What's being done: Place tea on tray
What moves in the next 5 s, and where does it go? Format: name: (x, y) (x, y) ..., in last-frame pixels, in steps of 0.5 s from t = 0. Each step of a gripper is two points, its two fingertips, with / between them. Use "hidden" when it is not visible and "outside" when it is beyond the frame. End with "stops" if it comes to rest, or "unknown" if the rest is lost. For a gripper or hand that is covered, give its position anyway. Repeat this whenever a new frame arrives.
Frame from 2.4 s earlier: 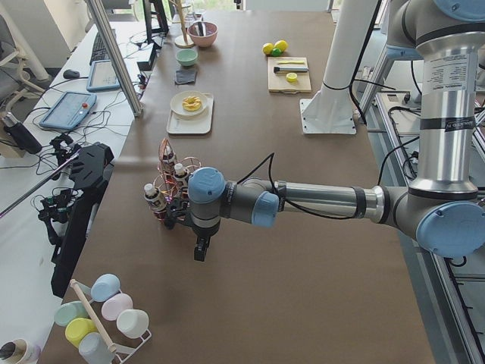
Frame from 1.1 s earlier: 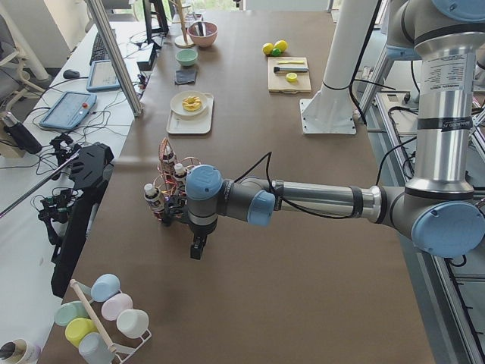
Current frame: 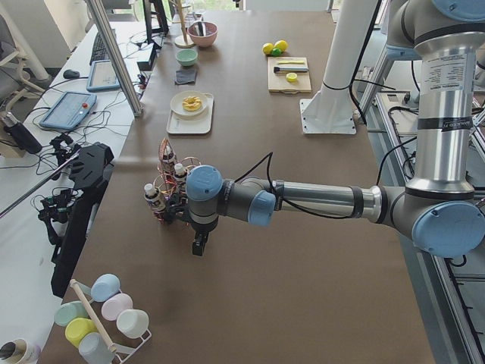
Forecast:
robot's left gripper: (200, 249)/(208, 224) (198, 247)/(207, 222) (193, 238)/(201, 212) (185, 216)/(191, 192) (185, 188)/(190, 168) (181, 175)/(186, 158) (175, 175)/(182, 158) (177, 174)/(183, 159) (178, 174)/(184, 160) (179, 175)/(184, 165) (180, 174)/(183, 168)

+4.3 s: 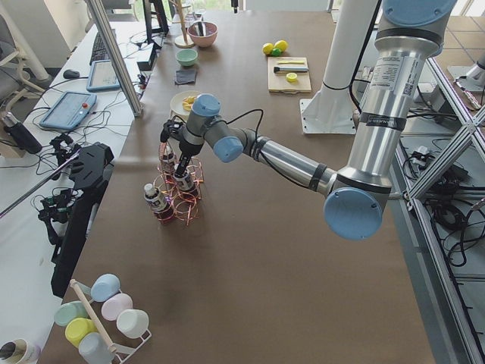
tea bottle with white cap: (185, 181) (185, 180) (185, 178) (185, 175) (184, 171) (193, 159) (205, 139) (222, 112) (231, 104) (241, 95) (242, 99)
robot's left gripper: (179, 175)/(184, 162) (180, 174)/(183, 168) (180, 172)/(183, 166) (178, 167)/(181, 161) (180, 160)/(183, 153) (182, 148)/(185, 141) (197, 128)/(200, 122) (218, 99)/(220, 94) (231, 84)/(233, 80) (238, 83)/(240, 79) (239, 88)/(241, 84)

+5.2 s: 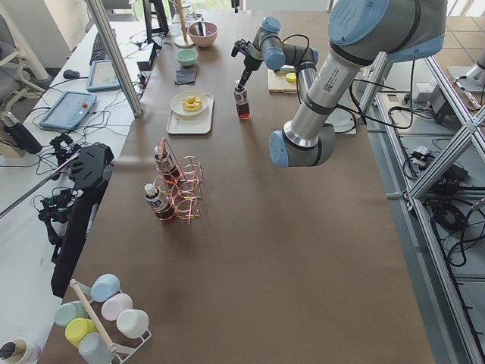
tea bottle with white cap: (242, 101) (243, 102) (244, 103) (244, 103) (244, 103) hidden hidden hidden hidden (234, 96) (218, 100)
robot's left gripper: (239, 89)/(241, 85) (241, 90)/(243, 86) (239, 87)/(244, 77) (216, 102)/(223, 89) (204, 131)/(212, 116) (209, 148)/(217, 131) (213, 154)/(221, 137) (214, 154)/(222, 137) (213, 154)/(222, 137) (216, 159)/(224, 142) (232, 197)/(240, 177)
robot's right gripper: (236, 15)/(233, 10) (236, 14)/(232, 9) (233, 12)/(230, 7) (232, 25)/(232, 21) (242, 59)/(244, 54) (250, 83)/(250, 75) (249, 91)/(249, 82) (245, 92)/(245, 84) (243, 91)/(243, 86) (237, 85)/(237, 81) (218, 85)/(218, 81)

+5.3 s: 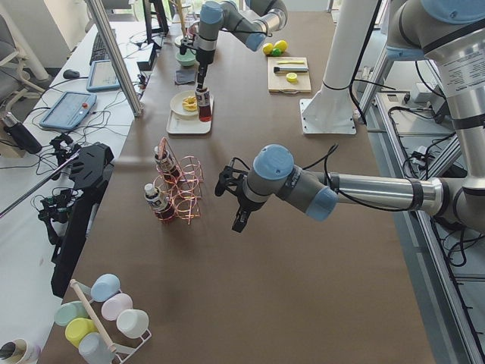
tea bottle with white cap: (203, 103) (197, 106) (190, 109) (186, 111) stops
robot's left gripper: (236, 226)/(245, 203) (247, 242)/(255, 217) (246, 244)/(254, 218) (245, 242)/(253, 216) (234, 229)/(239, 203) (233, 227)/(237, 202) (231, 223)/(235, 199) (226, 227)/(231, 203) (223, 238)/(230, 214) (229, 246)/(234, 219) (230, 253)/(234, 226)
robot's right gripper: (200, 90)/(201, 86) (184, 97)/(186, 93) (182, 99)/(183, 95) (180, 99)/(183, 89) (183, 73)/(186, 64) (198, 38)/(198, 31) (219, 17)/(217, 11) (235, 6)/(234, 0) (240, 6)/(238, 0) (240, 9)/(238, 3) (239, 13)/(236, 7)

